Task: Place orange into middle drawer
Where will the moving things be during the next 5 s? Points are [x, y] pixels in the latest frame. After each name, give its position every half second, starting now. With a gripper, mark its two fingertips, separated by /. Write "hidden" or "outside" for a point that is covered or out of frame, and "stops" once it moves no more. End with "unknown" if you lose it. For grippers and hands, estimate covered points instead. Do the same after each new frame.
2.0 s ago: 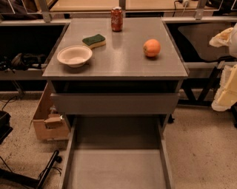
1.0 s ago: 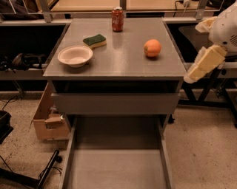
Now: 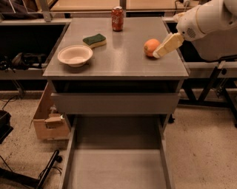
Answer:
orange: [152, 48] [152, 48] [152, 48] [152, 48] [152, 48] [151, 48] [151, 48] [151, 44] [160, 32] [173, 18] [183, 40]
robot gripper: [156, 55]/[174, 18] [147, 51]/[166, 20] [143, 52]/[161, 24] [142, 52]/[156, 32] [140, 52]/[150, 39] [141, 51]/[149, 40] [141, 50]/[149, 40] [141, 46]/[149, 35] [147, 38]/[157, 23] [156, 27]/[169, 8] [164, 50]/[178, 26]

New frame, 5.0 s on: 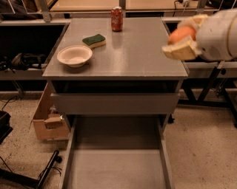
orange: [183, 40] [199, 78] [201, 93] [191, 102] [170, 121] [152, 137] [140, 149] [139, 149] [133, 147] [128, 148] [123, 149]
robot gripper: [164, 50]/[178, 26] [181, 84]/[194, 63] [183, 98]/[196, 78] [175, 107]/[186, 89] [157, 126]/[167, 109] [141, 142]/[150, 127] [131, 156]/[139, 140] [130, 154]/[137, 140] [124, 152]/[131, 139] [120, 153]/[126, 140] [116, 154]/[121, 142]

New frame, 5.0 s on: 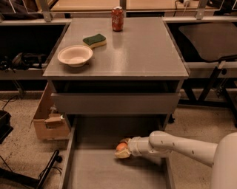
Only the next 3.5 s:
orange: [123, 149] [123, 149] [123, 149] [122, 151] [121, 153] stops
robot gripper: [116, 154]/[121, 142] [115, 154]/[120, 142] [115, 155]/[120, 141] [115, 159]/[124, 138] [117, 162]/[128, 135] [121, 165]/[133, 135] [130, 172]/[139, 138] [133, 177]/[142, 138]

